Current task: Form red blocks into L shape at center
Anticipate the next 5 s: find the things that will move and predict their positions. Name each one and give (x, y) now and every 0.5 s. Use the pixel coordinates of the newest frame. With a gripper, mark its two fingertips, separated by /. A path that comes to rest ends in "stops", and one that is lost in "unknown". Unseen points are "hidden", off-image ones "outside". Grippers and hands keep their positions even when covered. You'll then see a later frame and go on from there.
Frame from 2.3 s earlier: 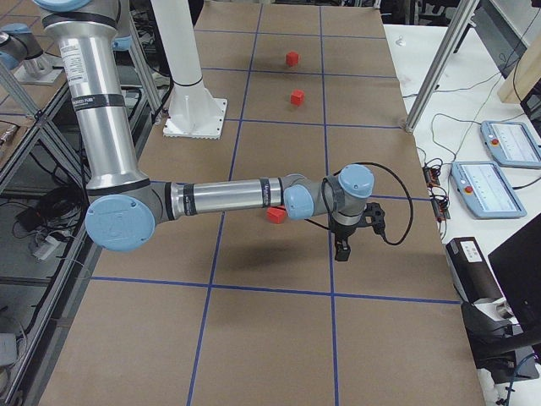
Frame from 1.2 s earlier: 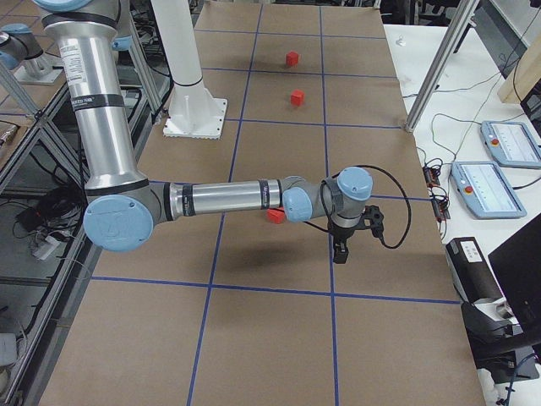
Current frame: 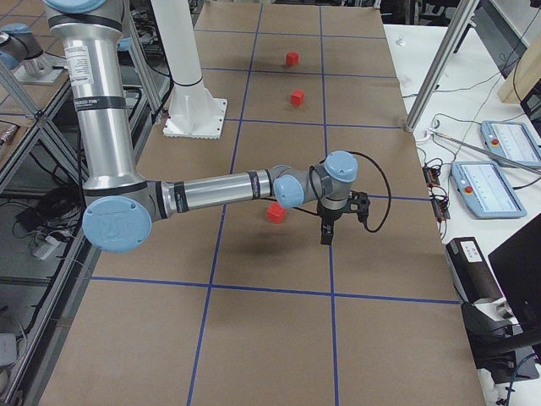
red block: (276, 214) (276, 214) (276, 214) (276, 214) (276, 214) (277, 212) (283, 196) (287, 178) (288, 152) (289, 126) (288, 116)
robot's right gripper: (324, 219)/(324, 242) (313, 204)/(307, 224) (297, 201)/(285, 219) (289, 200)/(277, 218) (286, 200)/(274, 217) (283, 203)/(272, 218) (280, 200)/(274, 209) (290, 166)/(285, 176) (292, 126)/(289, 135) (289, 113)/(288, 121) (288, 111)/(287, 119)

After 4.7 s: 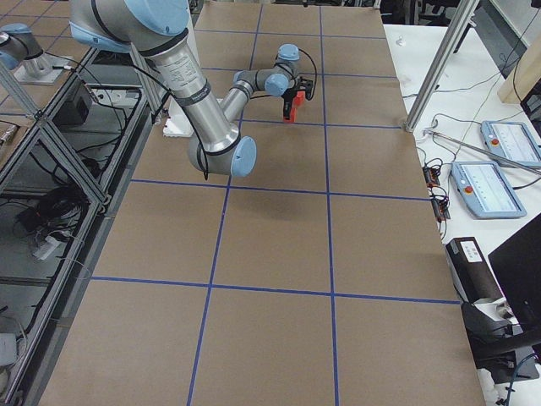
robot's left gripper: (311, 0)/(305, 6) (311, 0)/(305, 6) (311, 1)/(305, 6) (311, 0)/(306, 6) (311, 0)/(306, 6) (311, 0)/(306, 6) (315, 8)/(310, 14) (316, 31)/(310, 36) (308, 61)/(300, 69) (308, 79)/(298, 87) (307, 86)/(298, 94)
robot's right gripper: (289, 111)/(287, 119) (287, 112)/(285, 120) (285, 113)/(283, 120) (282, 114)/(281, 121) (281, 113)/(279, 121) (282, 111)/(280, 122) (284, 110)/(282, 124) (298, 124)/(297, 139) (306, 142)/(305, 158) (308, 155)/(308, 172) (308, 158)/(308, 174)

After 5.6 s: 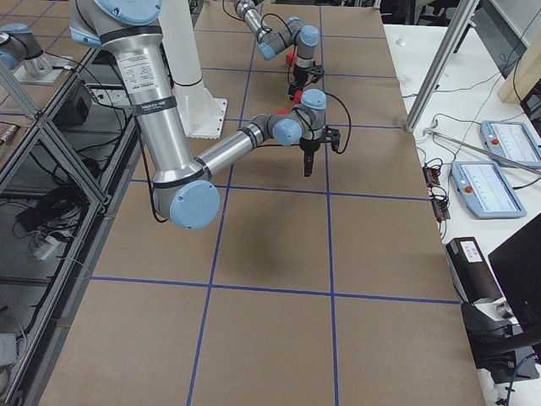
red block: (297, 97) (298, 98) (300, 98) (301, 98) hidden hidden hidden (292, 117) stops
robot's left gripper: (300, 91)/(292, 99) (299, 93)/(292, 100) (300, 94)/(296, 99) (303, 96)/(300, 102) (300, 107)/(298, 113) (294, 110)/(293, 117) (292, 112)/(291, 119) stops

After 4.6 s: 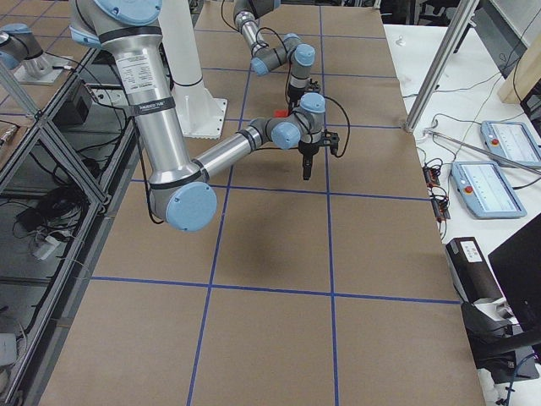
robot's left gripper: (290, 113)/(289, 120) (289, 113)/(288, 120) (289, 110)/(286, 122) (296, 102)/(294, 113) (299, 77)/(293, 86) (301, 55)/(293, 62) (297, 51)/(288, 58) (297, 51)/(288, 58) (297, 53)/(289, 60) stops

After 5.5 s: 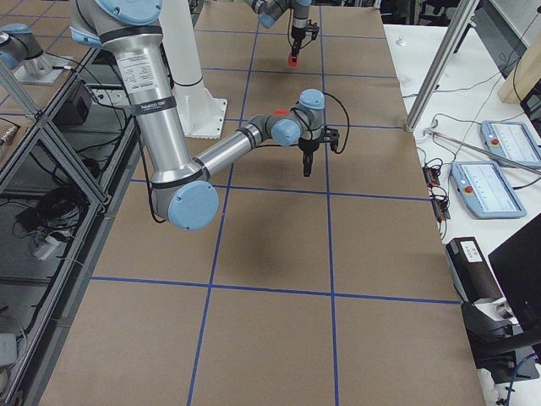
red block: (292, 60) (300, 81) (298, 92) (295, 102) (294, 103) (292, 105) stops
robot's left gripper: (296, 56)/(294, 61) (299, 76)/(303, 82) (296, 92)/(304, 97) (292, 99)/(302, 101) (289, 101)/(300, 103) (287, 103)/(297, 105) stops

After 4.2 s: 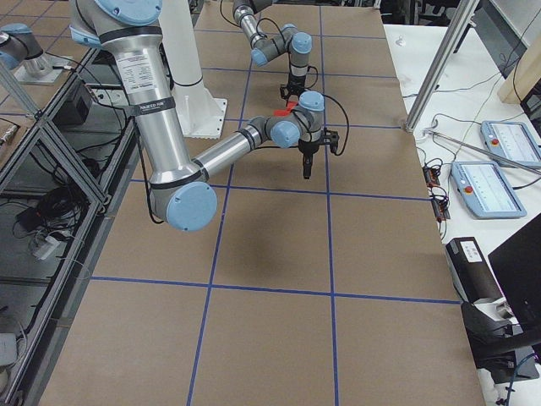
robot's left gripper: (288, 105)/(298, 107) (287, 106)/(298, 108) (287, 106)/(297, 108) (287, 106)/(297, 108) (286, 106)/(297, 108) (285, 107)/(296, 109) (282, 105)/(299, 108) (283, 103)/(301, 106) (286, 87)/(303, 90) (284, 60)/(298, 66) (293, 35)/(301, 43)
robot's right gripper: (307, 161)/(306, 178) (307, 161)/(306, 178) (307, 161)/(306, 178) (307, 161)/(307, 177) (307, 161)/(306, 178) (307, 161)/(306, 178) (307, 161)/(306, 178) (307, 161)/(306, 178) (307, 161)/(306, 178) (309, 163)/(308, 180) (315, 169)/(313, 187)

